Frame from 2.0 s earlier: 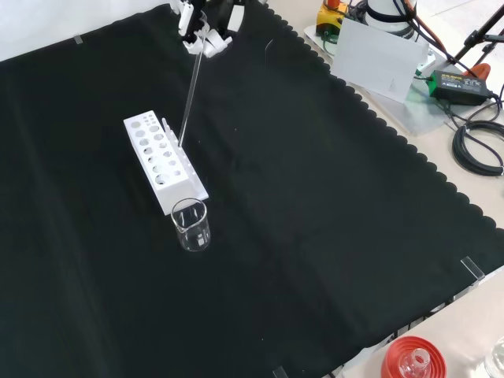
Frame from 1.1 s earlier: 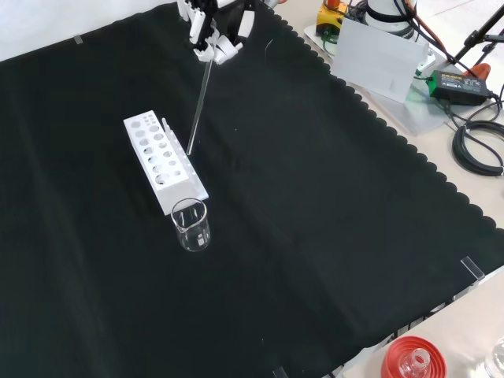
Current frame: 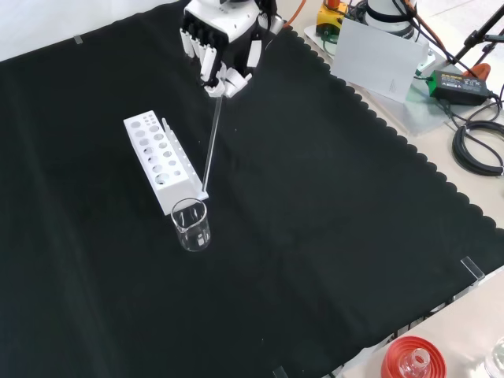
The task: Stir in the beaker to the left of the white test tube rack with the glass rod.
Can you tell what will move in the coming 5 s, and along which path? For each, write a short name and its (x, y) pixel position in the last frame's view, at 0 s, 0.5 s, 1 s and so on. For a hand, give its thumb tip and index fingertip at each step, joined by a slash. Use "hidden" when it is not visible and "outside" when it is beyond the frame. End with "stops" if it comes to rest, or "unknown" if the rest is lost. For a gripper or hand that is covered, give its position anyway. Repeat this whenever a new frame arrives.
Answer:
glass stirring rod: (213, 134) (206, 150) (195, 160) (183, 170) (181, 178) (186, 184) (190, 190) (185, 191) (174, 187) (186, 179) (198, 183)
white five-fingered robot hand: (228, 92)/(216, 91) (220, 108)/(209, 108) (206, 120)/(194, 120) (191, 132)/(180, 133) (188, 140)/(177, 142) (193, 148)/(182, 150) (198, 155)/(187, 157) (191, 155)/(179, 157) (175, 150)/(163, 153) (192, 143)/(181, 145) (206, 146)/(195, 149)

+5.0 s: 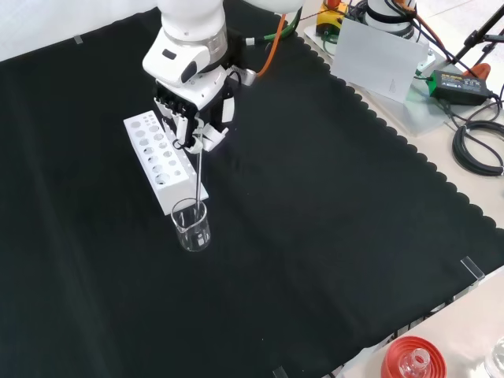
glass stirring rod: (198, 183) (187, 187) (178, 188) (185, 179) (192, 174) (192, 183) (191, 192) (192, 188) (194, 184) (195, 180) (203, 186)
white five-fingered robot hand: (206, 146)/(195, 149) (191, 150)/(180, 152) (181, 151)/(169, 153) (189, 143)/(178, 145) (199, 137)/(188, 139) (201, 146)/(190, 149) (197, 156)/(186, 158) (199, 152)/(188, 154) (202, 148)/(191, 150) (204, 144)/(193, 146) (211, 151)/(200, 153)

